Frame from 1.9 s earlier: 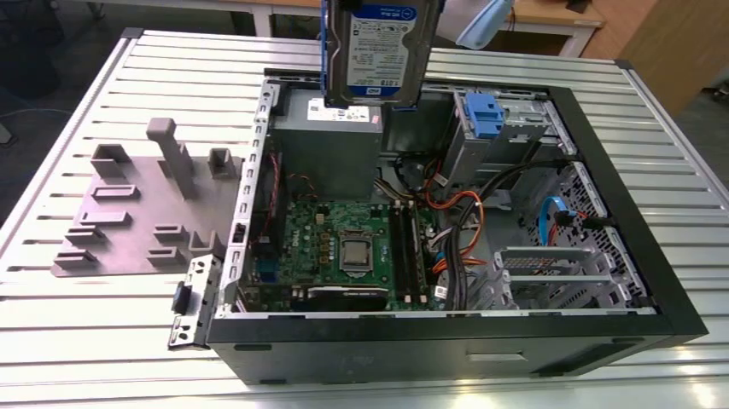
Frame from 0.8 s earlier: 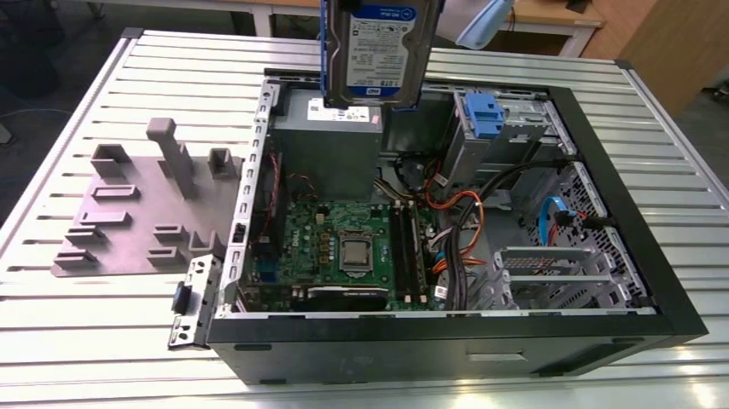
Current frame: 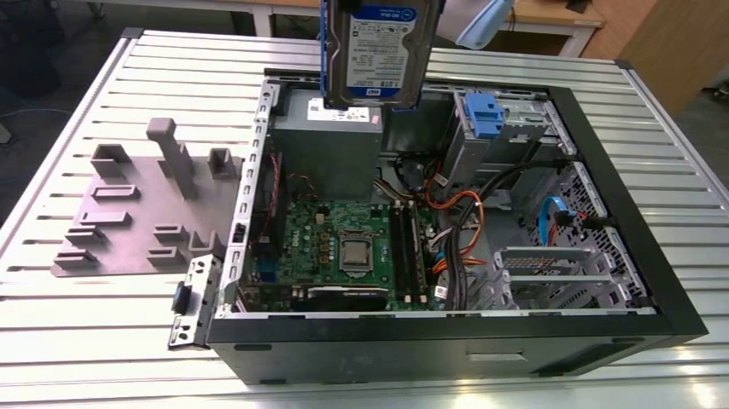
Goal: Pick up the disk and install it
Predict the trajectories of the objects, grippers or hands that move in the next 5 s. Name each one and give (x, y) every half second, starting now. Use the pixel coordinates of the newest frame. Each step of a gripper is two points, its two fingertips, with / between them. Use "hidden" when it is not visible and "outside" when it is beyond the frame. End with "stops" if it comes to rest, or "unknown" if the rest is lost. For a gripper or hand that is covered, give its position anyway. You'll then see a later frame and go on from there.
hard drive in blue caddy: (378, 42) (379, 46) (380, 50) (381, 54) (383, 57) (383, 64) (384, 68) stops
gripper: (353, 10)/outside (353, 13)/outside (353, 17)/(352, 3) (353, 22)/(352, 7) (354, 25)/(352, 10) (354, 38)/(352, 21) (354, 44)/(353, 27) stops

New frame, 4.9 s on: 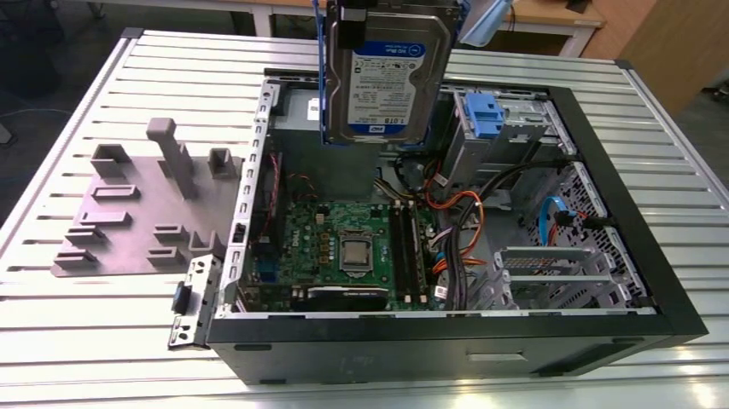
hard drive in blue caddy: (385, 70) (385, 71) (385, 74) (386, 77) (387, 81) (388, 84) (390, 89) (399, 93) (409, 98) (412, 108) (418, 115)
gripper: (355, 46)/(353, 28) (355, 47)/(353, 29) (355, 47)/(353, 30) (355, 53)/(353, 35) (355, 53)/(353, 35) (355, 56)/(353, 38) (356, 69)/(354, 49) (370, 71)/(368, 51) (376, 74)/(373, 54) (378, 85)/(374, 64) (383, 98)/(379, 76)

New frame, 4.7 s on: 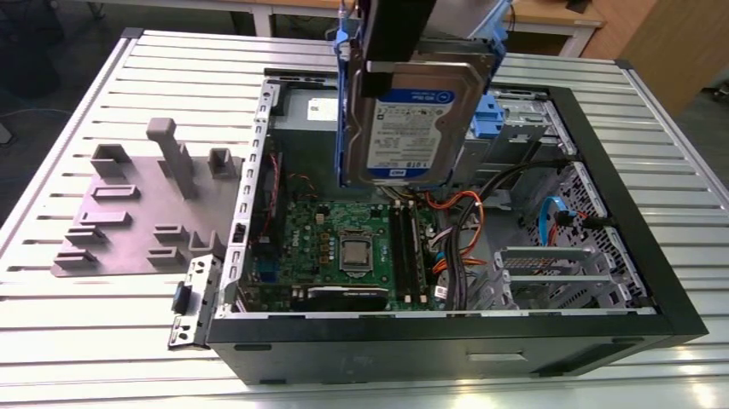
hard drive in blue caddy: (413, 112) (422, 117) (430, 122) (438, 127) (445, 131) (449, 136) (454, 141) (458, 145) (463, 150) (473, 153) (478, 156)
gripper: (378, 90)/(375, 69) (393, 100)/(389, 78) (406, 102)/(401, 80) (410, 107)/(405, 85) (411, 114)/(406, 92) (412, 118)/(408, 95) (415, 123)/(411, 100) (418, 131)/(414, 107) (431, 136)/(426, 111) (446, 138)/(440, 114) (449, 144)/(443, 119)

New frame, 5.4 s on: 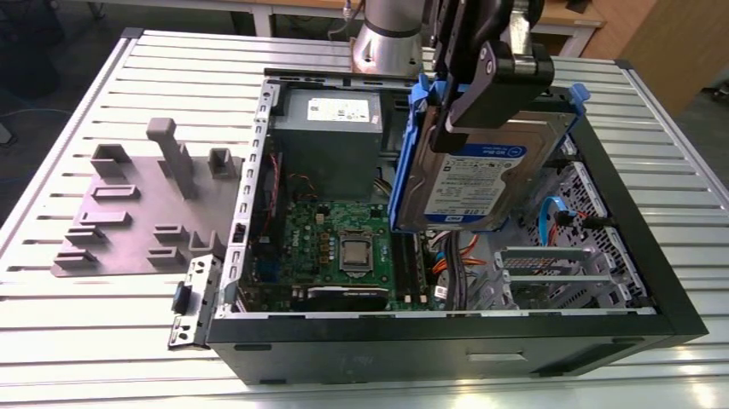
hard drive in blue caddy: (480, 159) (480, 159) (480, 159) (480, 159) (484, 162) (488, 166) (493, 169) (499, 174) (505, 178) (509, 181) (510, 182)
gripper: (449, 146)/(443, 121) (449, 146)/(443, 121) (449, 146)/(443, 121) (449, 146)/(443, 121) (449, 146)/(443, 121) (453, 151)/(446, 125) (465, 156)/(458, 130) (480, 161)/(472, 135) (483, 169)/(475, 142) stops

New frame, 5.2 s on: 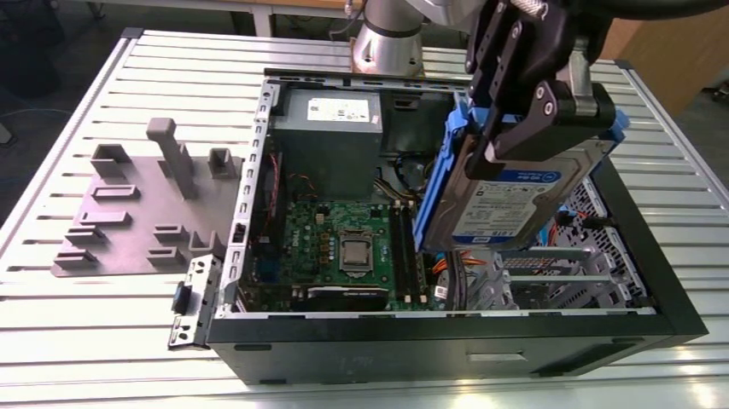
hard drive in blue caddy: (510, 183) (516, 184) (527, 185) (540, 186) (552, 189) (563, 192) (574, 195) (582, 196) (592, 198) (601, 199) (609, 200)
gripper: (484, 171)/(475, 144) (488, 173)/(479, 146) (501, 174)/(492, 147) (517, 176)/(507, 149) (532, 180)/(521, 153) (543, 184)/(532, 158) (557, 187)/(545, 160) (564, 189)/(551, 162) (572, 191)/(560, 165) (584, 193)/(571, 167) (595, 194)/(581, 168)

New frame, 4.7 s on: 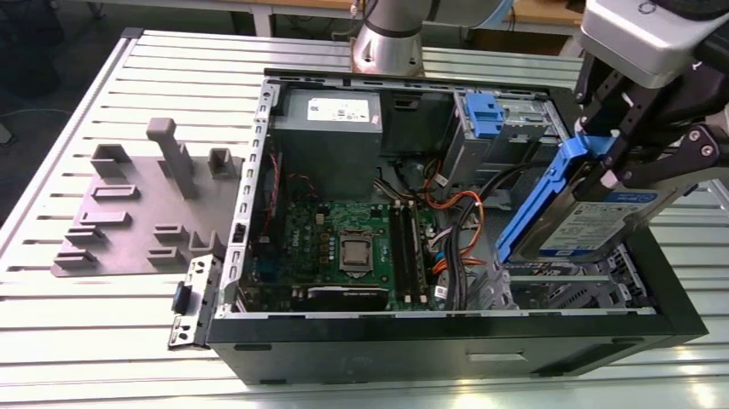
gripper: (589, 193)/(575, 167) (598, 194)/(584, 168) (601, 196)/(586, 170) stops

